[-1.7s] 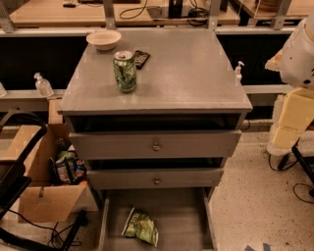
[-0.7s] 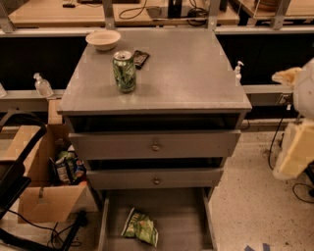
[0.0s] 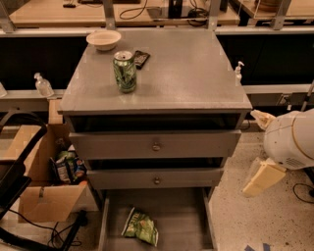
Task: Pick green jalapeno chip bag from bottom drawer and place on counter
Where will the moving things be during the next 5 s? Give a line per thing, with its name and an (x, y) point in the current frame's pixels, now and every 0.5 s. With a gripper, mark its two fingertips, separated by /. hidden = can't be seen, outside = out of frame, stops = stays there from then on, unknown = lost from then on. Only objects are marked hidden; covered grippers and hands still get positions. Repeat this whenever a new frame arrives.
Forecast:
robot gripper: (245, 194)/(252, 113) (242, 188)/(251, 108) (217, 200)/(232, 126) (184, 215)/(205, 150) (158, 222)/(183, 166) (158, 225)/(182, 172) (157, 227)/(181, 178) (157, 232)/(181, 186) (157, 240)/(179, 200) (152, 238)/(173, 199) (144, 236)/(163, 199)

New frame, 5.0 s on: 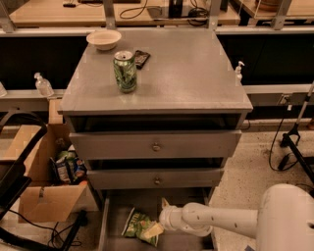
green jalapeno chip bag: (141, 227) (141, 227) (141, 228) (140, 230) (140, 230) (141, 231) (145, 231) (151, 231) (158, 231) (163, 230) (166, 229)
robot gripper: (144, 236)/(163, 199) (138, 238)/(157, 203) (136, 236)/(150, 209) (136, 231)/(144, 217) (135, 229)/(141, 220) (136, 229)/(140, 221) (139, 228)/(144, 221) (144, 228)/(148, 219) (150, 227)/(155, 218) (156, 227)/(160, 217) (158, 226)/(163, 215)

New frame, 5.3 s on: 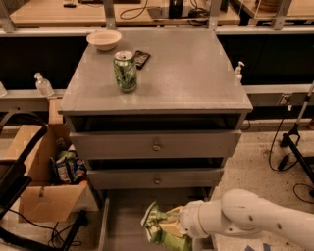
green jalapeno chip bag: (167, 228) (182, 212) (200, 181) (210, 163) (212, 145) (213, 116) (210, 84) (205, 68) (206, 43) (209, 25) (208, 24)
robot gripper: (159, 225)/(164, 214) (173, 205)/(180, 194) (190, 173)/(199, 162) (200, 152)/(210, 141) (201, 134)/(210, 125) (202, 107)/(209, 99) (201, 77)/(207, 70) (197, 62)/(203, 54) (199, 37)/(204, 29) (202, 17)/(207, 10) (201, 15)/(207, 8)

